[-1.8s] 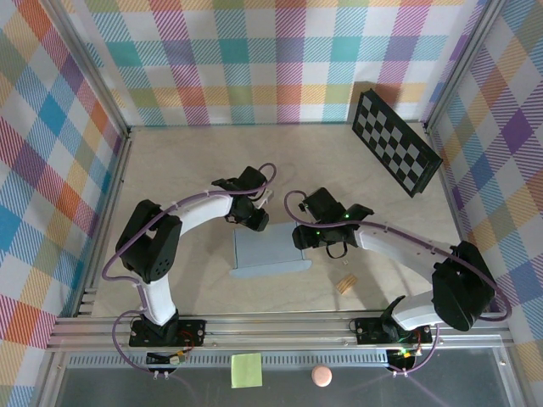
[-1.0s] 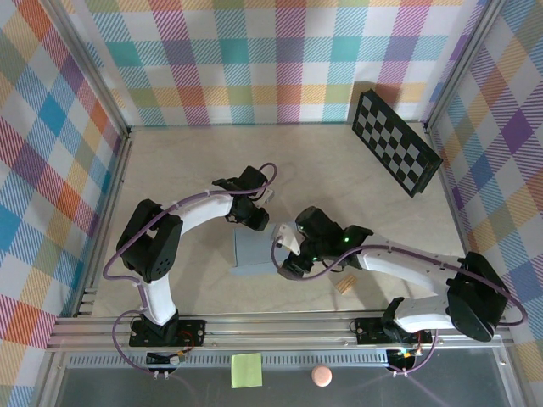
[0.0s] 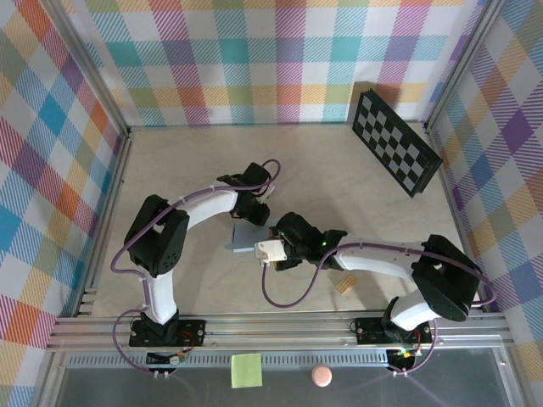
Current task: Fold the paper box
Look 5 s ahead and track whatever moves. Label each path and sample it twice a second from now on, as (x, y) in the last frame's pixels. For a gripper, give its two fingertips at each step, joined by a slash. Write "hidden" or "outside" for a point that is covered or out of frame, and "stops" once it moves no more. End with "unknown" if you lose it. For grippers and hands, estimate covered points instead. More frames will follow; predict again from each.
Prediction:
light blue paper box: (266, 235) (267, 232) (268, 228) (269, 225) stops
robot's left gripper: (255, 215)/(262, 219) (255, 215)/(262, 219) (255, 213)/(262, 218) (232, 193)/(241, 197) (208, 203)/(219, 204) (213, 220)/(224, 220) (223, 219)/(233, 219) (230, 219)/(237, 219) (234, 218)/(240, 217) (237, 215)/(240, 215) (229, 210)/(240, 211)
robot's right gripper: (276, 258)/(272, 236) (272, 245)/(268, 228) (272, 238)/(270, 227) (274, 231)/(273, 221) (274, 218)/(273, 210) (275, 227)/(275, 214) (283, 215)/(284, 201) (301, 218)/(303, 208) (305, 217)/(307, 210) (306, 217)/(307, 213) (303, 217)/(305, 208)

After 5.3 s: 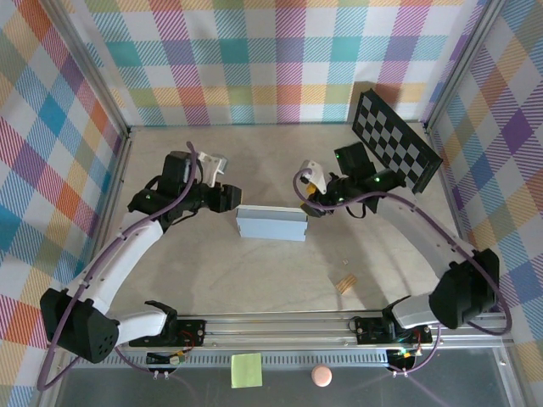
light blue paper box: (272, 224) (272, 224) (272, 224) (268, 227) (261, 232) (255, 237) (258, 235) stops
robot's left gripper: (228, 190)/(241, 194) (250, 195)/(261, 211) (267, 193)/(270, 217) (275, 209)/(273, 227) (270, 217)/(269, 225) (254, 226)/(254, 235) (256, 224)/(257, 233) stops
robot's right gripper: (303, 206)/(309, 192) (320, 213)/(333, 201) (322, 214)/(337, 201) (324, 215)/(339, 201) (324, 216)/(339, 203) (310, 206)/(321, 198) (298, 218)/(308, 210) (294, 219)/(300, 213) (294, 220)/(297, 217) (295, 216)/(296, 215) (294, 215)/(295, 214)

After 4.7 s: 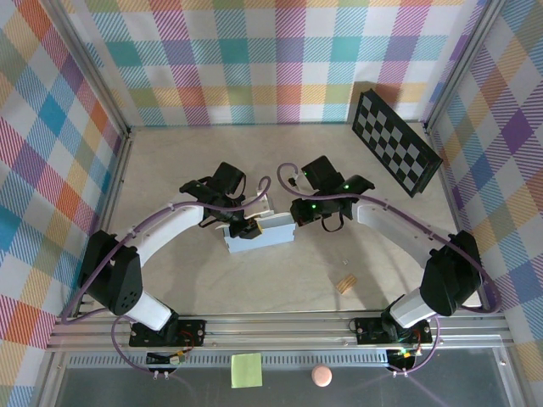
robot's left gripper: (259, 223)/(261, 232) (260, 223)/(262, 232) (260, 223)/(262, 232) (262, 217)/(265, 230) (247, 192)/(259, 206) (216, 214)/(234, 219) (217, 232)/(231, 235) (221, 234)/(228, 236) (225, 230)/(229, 231) (228, 228)/(228, 228) (231, 222)/(232, 222)

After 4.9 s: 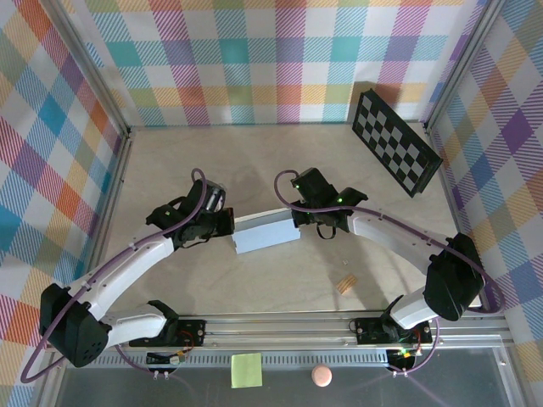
robot's left gripper: (231, 223)/(231, 223) (233, 217)/(233, 217) (235, 212)/(236, 212) (233, 221)/(234, 221) (227, 211)/(240, 216) (252, 209)/(263, 230) (265, 217)/(269, 238) (265, 220)/(267, 229) (268, 221)/(269, 229) stops

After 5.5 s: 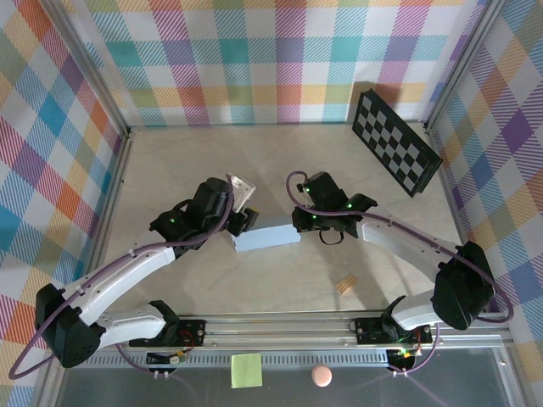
light blue paper box: (266, 233) (266, 233) (267, 233) (267, 233) (267, 233) (267, 233) (267, 232) (267, 231) (267, 231) (269, 222) (271, 210)
robot's left gripper: (240, 200)/(254, 211) (228, 216)/(231, 216) (230, 227)/(230, 227) (230, 226)/(230, 226) (230, 226)/(230, 226) (231, 230)/(231, 230) (229, 230)/(230, 230) (219, 220)/(239, 221) (229, 229)/(247, 228) (233, 224)/(250, 222) (240, 196)/(258, 198)
robot's right gripper: (296, 220)/(298, 220) (296, 221)/(299, 220) (297, 221)/(299, 220) (296, 212)/(299, 211) (299, 219)/(302, 218) (299, 218)/(301, 217) (298, 218)/(301, 218) (297, 215)/(309, 213) (291, 222)/(305, 220) (289, 220)/(304, 218) (292, 209)/(308, 204)

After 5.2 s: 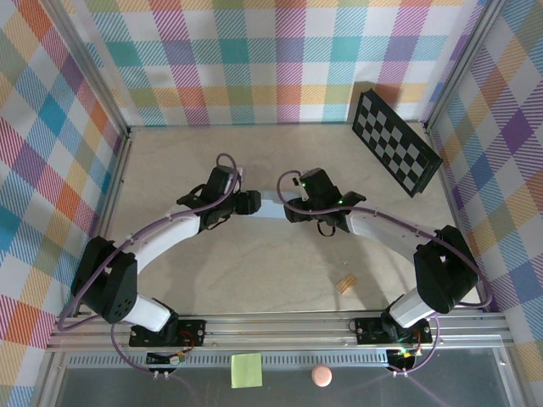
light blue paper box: (271, 205) (269, 226) (268, 233) (268, 233) (268, 233) (257, 224) (228, 203) (195, 184) (185, 174) (184, 176) (186, 179)
robot's left gripper: (239, 199)/(257, 200) (236, 236)/(253, 236) (228, 253)/(247, 252) (223, 239)/(241, 237) (235, 232)/(245, 231) (233, 230)/(241, 229) (194, 199)/(202, 196) (165, 183)/(171, 179) (155, 171)/(162, 166) (153, 175)/(165, 166) (148, 177)/(170, 161)
robot's right gripper: (290, 211)/(306, 204) (287, 242)/(304, 235) (286, 250)/(305, 245) (294, 236)/(309, 234) (293, 232)/(303, 232) (291, 228)/(297, 228) (252, 200)/(258, 200) (219, 180)/(224, 181) (206, 175)/(214, 176) (198, 177)/(215, 177) (207, 179)/(231, 177)

